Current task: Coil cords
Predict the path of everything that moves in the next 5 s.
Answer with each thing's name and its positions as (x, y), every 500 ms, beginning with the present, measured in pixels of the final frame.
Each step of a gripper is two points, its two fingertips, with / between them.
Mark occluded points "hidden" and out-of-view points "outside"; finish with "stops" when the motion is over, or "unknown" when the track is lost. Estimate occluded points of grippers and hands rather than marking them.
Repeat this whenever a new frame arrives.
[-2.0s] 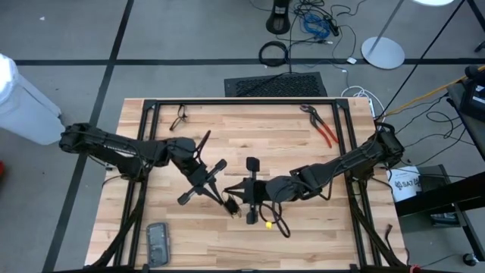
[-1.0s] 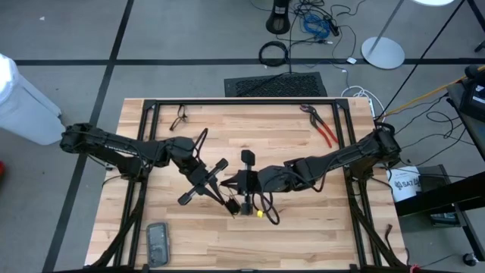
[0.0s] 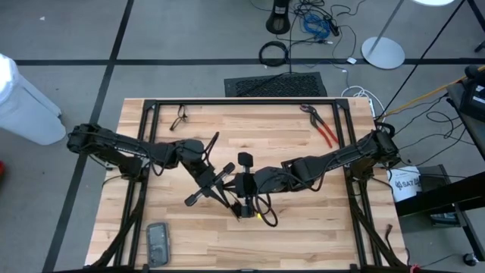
black spool of copper wire: (237, 209) (240, 205) (242, 202) (241, 206) (242, 201) (244, 197) (245, 194) (247, 191) (246, 190) (249, 185) (245, 181)
robot's left gripper: (229, 205)/(229, 205) (230, 201)/(230, 201) (234, 198)/(233, 198) (232, 201)/(232, 201) (231, 204)/(231, 204) (231, 198)/(231, 198) (236, 193)/(236, 193) (237, 190)/(237, 190) (237, 190)/(237, 190) (239, 185)/(239, 185) (235, 180)/(235, 180)
robot's right gripper: (221, 188)/(221, 188) (227, 190)/(227, 190) (228, 183)/(228, 183) (230, 189)/(230, 189) (238, 195)/(238, 189) (251, 199)/(252, 193) (252, 190)/(255, 184) (248, 187)/(251, 181) (248, 183)/(249, 182) (247, 189)/(247, 189) (249, 197)/(249, 197)

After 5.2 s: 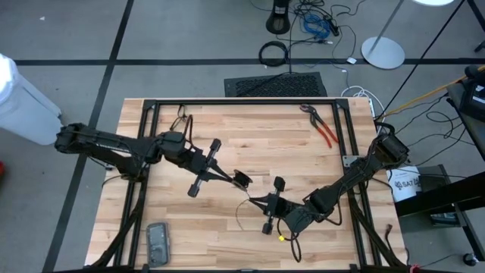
black spool of copper wire: (242, 180) (237, 181) (235, 182) (232, 187) (231, 188) (230, 189) (229, 195) (227, 202) (232, 206) (232, 209) (229, 214)
robot's left gripper: (232, 179)/(232, 179) (228, 181)/(228, 181) (226, 181)/(226, 181) (222, 187)/(222, 187) (221, 188)/(221, 189) (221, 189)/(221, 189) (218, 197)/(218, 197) (218, 201)/(217, 201) (223, 205)/(223, 205) (224, 205)/(224, 205) (219, 212)/(219, 212)
robot's right gripper: (250, 200)/(250, 200) (247, 206)/(247, 206) (256, 205)/(256, 205) (246, 191)/(246, 191) (237, 179)/(237, 179) (228, 180)/(228, 180) (223, 187)/(223, 187) (221, 189)/(221, 189) (221, 189)/(220, 187) (225, 192)/(224, 186) (231, 187)/(231, 181)

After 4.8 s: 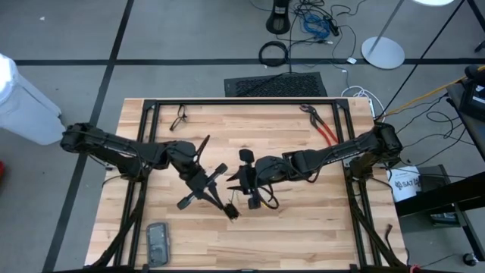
black spool of copper wire: (231, 212) (226, 218) (232, 210) (238, 198) (241, 192) stops
robot's left gripper: (222, 208)/(222, 208) (216, 214)/(216, 214) (223, 206)/(223, 206) (229, 196)/(229, 196) (232, 191)/(232, 191) stops
robot's right gripper: (227, 187)/(226, 181) (240, 183)/(240, 178) (258, 191)/(259, 186) (260, 198)/(263, 193) (246, 191)/(251, 185) (239, 193)/(243, 187) (240, 196)/(244, 191) (243, 194)/(248, 189) (239, 194)/(243, 188) (235, 194)/(239, 188) (234, 188)/(238, 183)

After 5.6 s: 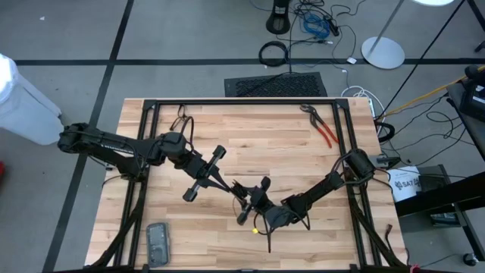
black spool of copper wire: (239, 190) (239, 190) (239, 190) (239, 191) (237, 190) (233, 188) (232, 189) (232, 192) (231, 196) (228, 202) (225, 207)
robot's left gripper: (229, 190)/(229, 190) (229, 190)/(229, 190) (229, 190)/(229, 190) (229, 190)/(229, 190) (228, 189)/(228, 189) (222, 186)/(222, 186) (221, 189)/(221, 189) (219, 192)/(219, 192) (224, 194)/(224, 194) (219, 201)/(219, 201) (215, 206)/(215, 206)
robot's right gripper: (232, 190)/(236, 186) (234, 193)/(236, 190) (236, 194)/(238, 192) (236, 196)/(238, 193) (239, 196)/(239, 196) (249, 196)/(249, 196) (255, 180)/(255, 180) (236, 170)/(236, 170) (224, 169)/(224, 169) (218, 180)/(218, 180) (216, 178)/(216, 178)

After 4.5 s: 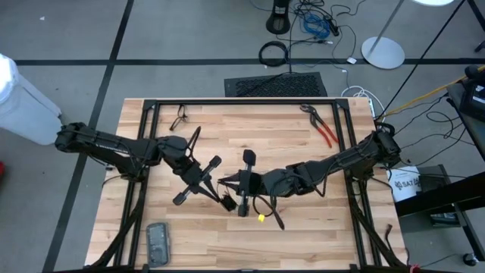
black spool of copper wire: (228, 202) (225, 207) (225, 210) (227, 213) (226, 214) (225, 216) (224, 217) (227, 214) (233, 207) (234, 204) (235, 202)
robot's left gripper: (219, 201)/(219, 201) (215, 206)/(215, 206) (217, 208)/(217, 208) (218, 210)/(218, 210) (215, 213)/(215, 213) (215, 213)/(215, 213) (215, 213)/(215, 213) (218, 210)/(217, 210) (223, 204)/(223, 204) (226, 200)/(226, 200) (226, 201)/(225, 201)
robot's right gripper: (218, 180)/(218, 180) (216, 178)/(216, 178) (214, 181)/(214, 181) (215, 185)/(215, 185) (217, 185)/(217, 183) (230, 182)/(230, 177) (244, 182)/(244, 181) (253, 206)/(253, 205) (253, 207)/(254, 202) (243, 211)/(244, 201) (243, 204)/(243, 203)

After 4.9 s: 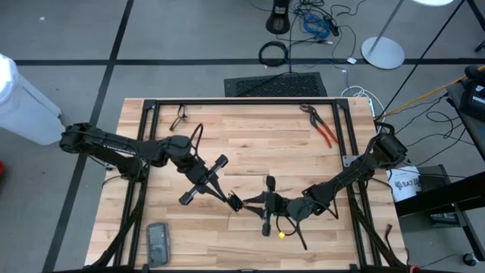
black spool of copper wire: (235, 202) (237, 200) (239, 195) stops
robot's left gripper: (226, 200)/(225, 200) (228, 197)/(228, 197) (229, 194)/(229, 194) stops
robot's right gripper: (242, 205)/(243, 201) (247, 210)/(247, 210) (249, 209)/(249, 209) (253, 197)/(253, 197) (250, 190)/(250, 190) (250, 197)/(250, 196) (265, 204)/(265, 200) (258, 202)/(259, 198) (246, 200)/(247, 197) (242, 194)/(243, 191) (241, 192)/(243, 189)

